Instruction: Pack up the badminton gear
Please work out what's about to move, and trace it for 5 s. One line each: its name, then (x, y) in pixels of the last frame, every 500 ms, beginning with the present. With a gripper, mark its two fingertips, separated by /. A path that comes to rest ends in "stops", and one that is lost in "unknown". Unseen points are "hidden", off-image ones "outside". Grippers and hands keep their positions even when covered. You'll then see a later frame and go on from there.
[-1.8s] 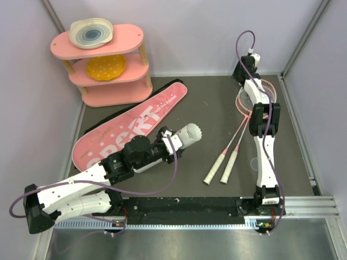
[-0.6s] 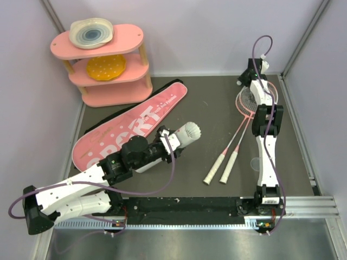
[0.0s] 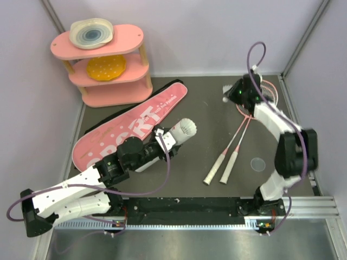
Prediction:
white shuttlecock tube: (164, 146) (163, 138) (159, 138) (155, 138) (147, 135) (149, 135) (154, 139) (159, 144) (164, 149) stops
white shuttlecock: (227, 93) (211, 137) (200, 152) (191, 155) (194, 154) (199, 157) (202, 150) (206, 142) (215, 130) (203, 131) (196, 134)
robot's left gripper: (173, 130)/(182, 143) (169, 121)/(180, 134) (166, 117)/(177, 130) (161, 120)/(173, 133) (149, 117)/(163, 128) (152, 118)/(165, 129) (157, 119)/(170, 131) (170, 126)/(180, 139) (179, 134)/(186, 148) stops
robot's right gripper: (226, 95)/(228, 96) (207, 144)/(209, 146) (198, 152)/(205, 156) (190, 143)/(204, 143) (183, 141)/(195, 143) (187, 146)/(198, 143) (195, 159)/(197, 158) (206, 134)/(206, 134) (214, 126)/(214, 126) (201, 129)/(201, 129) (189, 141)/(196, 134)

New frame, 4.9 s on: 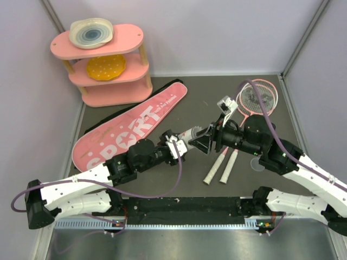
clear round tube lid: (258, 164) (258, 164) (258, 164) (258, 164) (258, 164) (258, 164) (255, 161) (239, 154) (221, 147) (209, 142) (206, 142)
robot's right gripper: (189, 141)/(196, 134) (178, 145)/(184, 140) (210, 133)/(220, 127) (247, 135)/(261, 144) (249, 157)/(256, 165) (251, 157)/(254, 161) (251, 155)/(251, 155) (238, 142)/(238, 142) (214, 140)/(214, 140) (203, 145)/(203, 145) (200, 143)/(200, 143)

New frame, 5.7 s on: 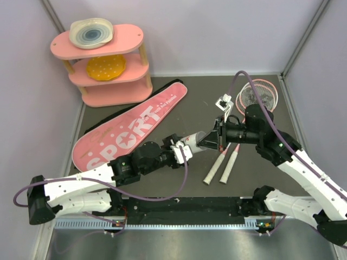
white shuttlecock tube: (167, 153) (166, 155) (166, 157) (164, 159) (163, 158) (165, 147) (170, 134) (173, 139) (179, 141) (194, 127) (216, 101)
clear round tube lid: (201, 141) (201, 146) (200, 151) (199, 155) (196, 152) (189, 128) (173, 93) (166, 88) (171, 90) (194, 82) (229, 64)
robot's left gripper: (183, 139)/(189, 154) (180, 142)/(186, 158) (182, 147)/(186, 162) (181, 147)/(185, 163) (178, 149)/(182, 164) (174, 134)/(183, 148) (170, 108)/(182, 117) (173, 114)/(181, 117) (171, 115)/(181, 117) (142, 117)/(159, 120) (148, 125)/(164, 132)
robot's right gripper: (196, 144)/(196, 144) (191, 151)/(191, 151) (192, 153)/(192, 152) (192, 151)/(192, 150) (189, 154)/(189, 153) (205, 144)/(214, 135) (180, 162)/(189, 149) (170, 161)/(177, 149) (171, 160)/(178, 152) (190, 140)/(200, 140) (209, 106)/(217, 111)

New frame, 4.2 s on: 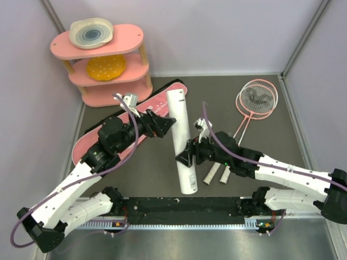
white shuttlecock tube: (182, 141) (204, 115) (220, 96) (219, 98) (219, 99) (223, 100) stops
clear round tube lid: (175, 91) (210, 74) (234, 62) (232, 67) (230, 70) (234, 71) stops
pink racket bag: (126, 129) (126, 129) (126, 129) (126, 129) (126, 129) (126, 129) (126, 129) (126, 129) (126, 129) (129, 132) (138, 140)
robot's left gripper: (160, 116)/(174, 118) (142, 120)/(160, 125) (149, 126)/(165, 134) (151, 127)/(167, 134) (149, 126)/(165, 133) (149, 130)/(166, 134) (122, 105)/(137, 105) (123, 109)/(136, 114) (126, 111)/(139, 116) (130, 114)/(139, 117) (147, 121)/(147, 121)
robot's right gripper: (177, 156)/(186, 150) (200, 129)/(210, 132) (212, 100)/(220, 105) (211, 102)/(220, 108) (217, 93)/(231, 100) (193, 164)/(208, 160) (188, 163)/(202, 157) (201, 164)/(215, 158) (204, 166)/(218, 159) (203, 166)/(217, 160) (199, 162)/(214, 159)

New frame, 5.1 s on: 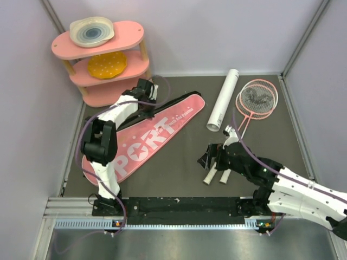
white shuttlecock tube: (223, 100) (222, 100) (223, 100) (223, 100) (224, 100) (228, 100) (230, 100) (230, 100) (224, 99) stops
clear round tube lid: (234, 71) (233, 70) (234, 71) (233, 71) (226, 70) (226, 70) (225, 69) (224, 69) (219, 69) stops
pink racket bag: (139, 141) (139, 141) (139, 141) (141, 143) (144, 150) (147, 152) (150, 155) (151, 155) (146, 150) (143, 144) (144, 144)
robot's left gripper: (151, 119)/(151, 119) (146, 108)/(157, 109) (134, 117)/(148, 114) (142, 123)/(153, 120) (148, 133)/(158, 129) (150, 132)/(162, 132) (156, 139)/(167, 142) (160, 141)/(166, 143) (154, 132)/(154, 132) (151, 120)/(151, 120) (153, 121)/(153, 121)
robot's right gripper: (199, 160)/(215, 159) (191, 147)/(206, 149) (172, 150)/(186, 153) (162, 149)/(175, 154) (162, 141)/(169, 144) (159, 136)/(167, 139) (176, 137)/(187, 140) (187, 153)/(196, 157) (175, 141)/(186, 146) (170, 114)/(182, 121) (161, 110)/(172, 117)

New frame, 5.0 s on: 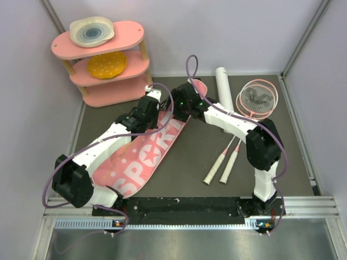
pink racket bag: (144, 144) (143, 145) (146, 145) (148, 145) (148, 143) (151, 140) (155, 134) (160, 124) (163, 125) (165, 125) (167, 125)
robot's left gripper: (153, 121)/(153, 121) (153, 121)/(153, 121) (155, 122)/(155, 122) (156, 123)/(156, 123) (156, 124)/(159, 125) (146, 109)/(161, 111) (158, 119)/(170, 120) (141, 111)/(156, 112) (143, 112)/(158, 112) (155, 115)/(164, 115) (158, 110)/(158, 110)
robot's right gripper: (161, 110)/(173, 117) (155, 112)/(168, 118) (156, 110)/(171, 117) (158, 112)/(170, 118) (158, 117)/(158, 117) (170, 118)/(170, 118) (170, 113)/(170, 113) (171, 103)/(171, 103) (173, 106)/(173, 106) (174, 110)/(174, 110) (182, 111)/(184, 111)

